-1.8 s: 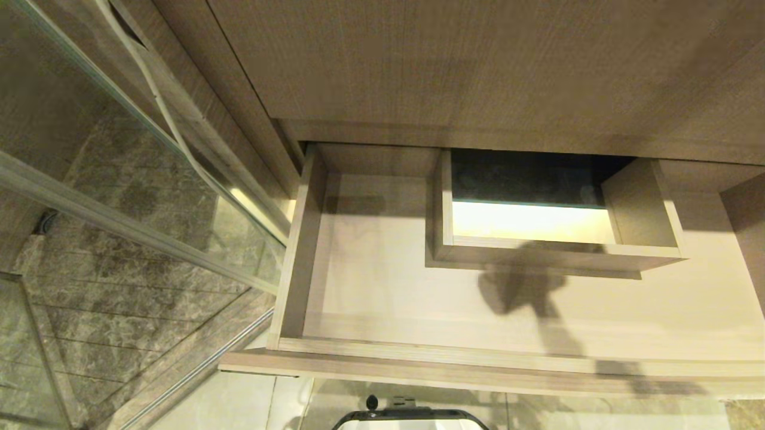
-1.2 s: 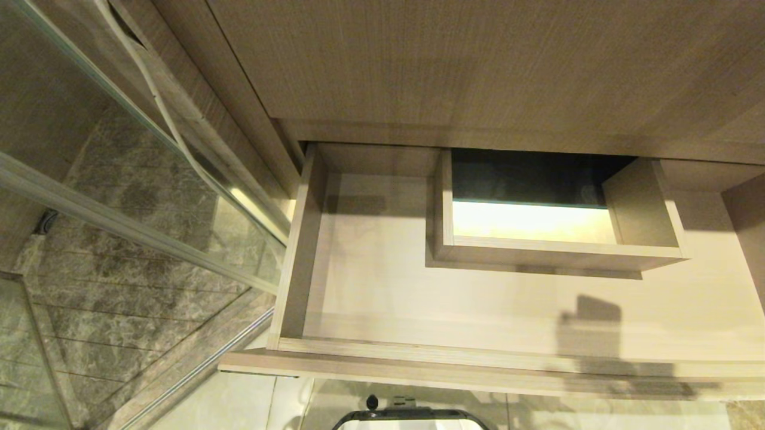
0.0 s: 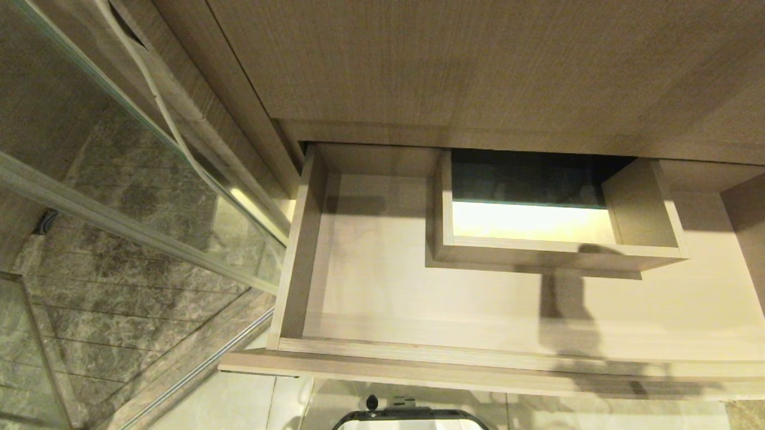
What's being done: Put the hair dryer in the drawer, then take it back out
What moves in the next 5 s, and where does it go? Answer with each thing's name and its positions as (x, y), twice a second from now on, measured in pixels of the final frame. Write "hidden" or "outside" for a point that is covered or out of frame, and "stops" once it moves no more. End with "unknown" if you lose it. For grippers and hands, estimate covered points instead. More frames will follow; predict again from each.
light wooden drawer: (528, 270) (528, 271) (526, 281) (519, 289) (513, 295) (508, 299) (509, 310) (511, 321) (512, 332) (513, 341) (513, 343)

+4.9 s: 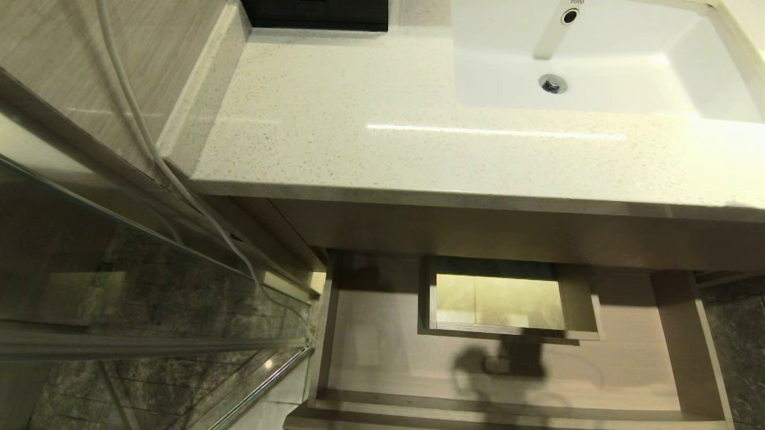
white hair dryer: hidden (753, 173) (740, 169) (725, 158) (714, 143) (703, 133) (695, 129) (686, 127) (678, 125) (670, 129) (671, 134)

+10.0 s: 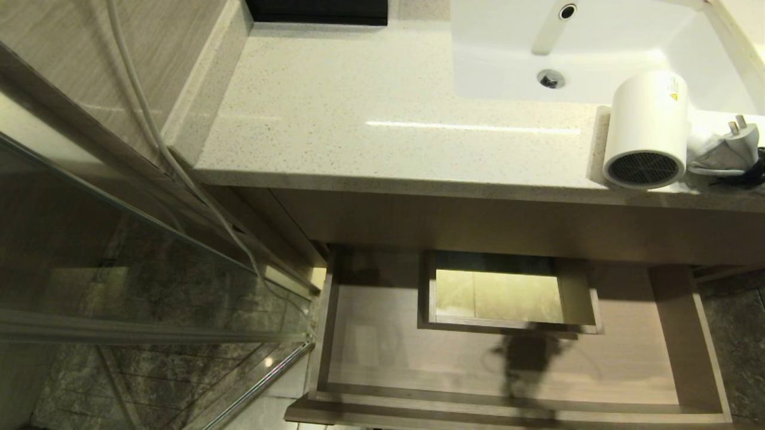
white hair dryer: (683, 136) (683, 136) (667, 107) (650, 75) (633, 43) hidden hidden hidden hidden hidden hidden
light wooden drawer: (512, 338) (512, 338) (509, 315) (505, 291) (502, 266) (507, 257) (512, 248) (517, 241) (520, 250) (523, 259) (526, 268)

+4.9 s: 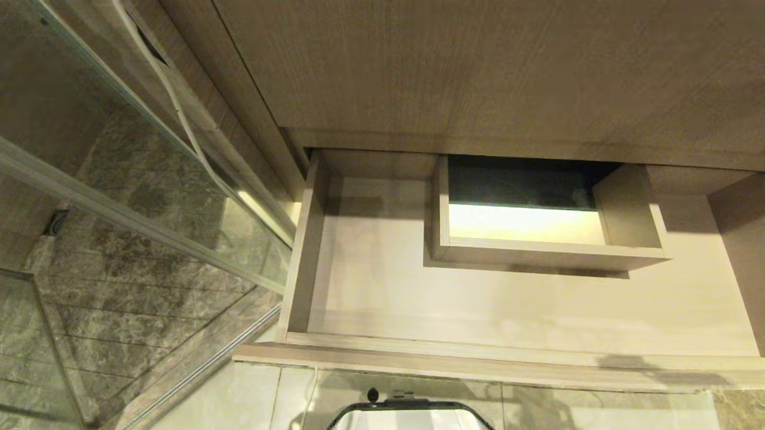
light wooden drawer: (526, 268) (526, 268) (526, 268) (526, 267) (526, 260) (524, 213) (523, 179) stops

